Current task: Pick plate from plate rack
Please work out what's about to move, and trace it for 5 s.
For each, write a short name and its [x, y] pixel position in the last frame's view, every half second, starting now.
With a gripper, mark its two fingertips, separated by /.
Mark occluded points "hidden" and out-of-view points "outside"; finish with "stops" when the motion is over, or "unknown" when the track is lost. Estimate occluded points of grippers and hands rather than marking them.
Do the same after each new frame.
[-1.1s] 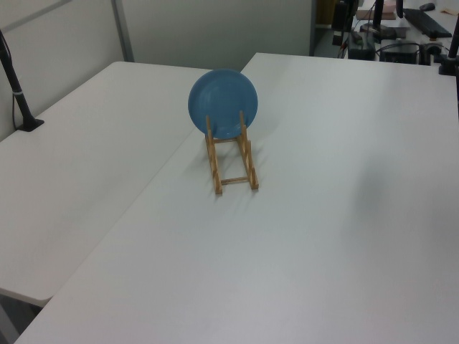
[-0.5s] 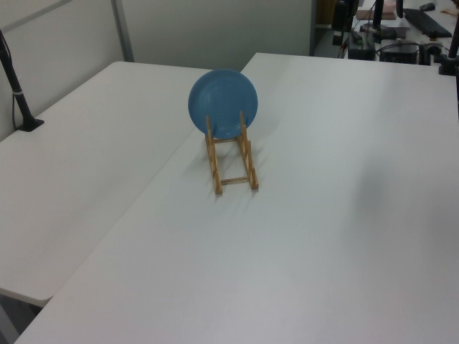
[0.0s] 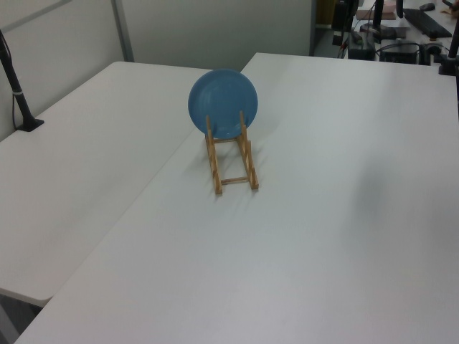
blue plate: [223, 104] [223, 104] [223, 104] [223, 104] [223, 104] [223, 104] [223, 104] [215, 93] [215, 78] [239, 64] [304, 85]
gripper: [346, 32]/[337, 44] [344, 31]/[340, 44] [337, 30]/[336, 44] [303, 16]/[294, 31] [272, 36]/[256, 49] [259, 62]/[240, 74] [254, 74]/[238, 84] [245, 78]/[243, 80] [244, 63]/[242, 64] [264, 52]/[262, 52] [320, 62]/[319, 63]

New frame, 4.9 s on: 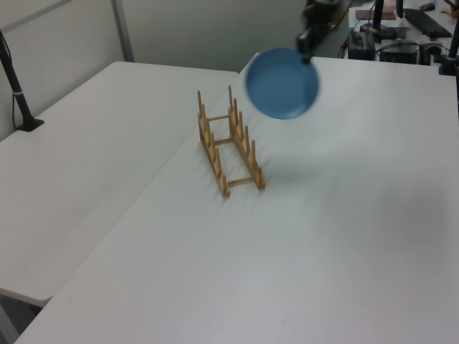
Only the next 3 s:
blue plate: [283, 83] [358, 101] [359, 142] [355, 154] stops
gripper: [302, 62]/[301, 63] [364, 74]/[364, 75] [358, 122]/[358, 122] [355, 133]/[355, 133] [349, 112]/[348, 122] [355, 57]/[340, 67] [358, 38]/[337, 46]

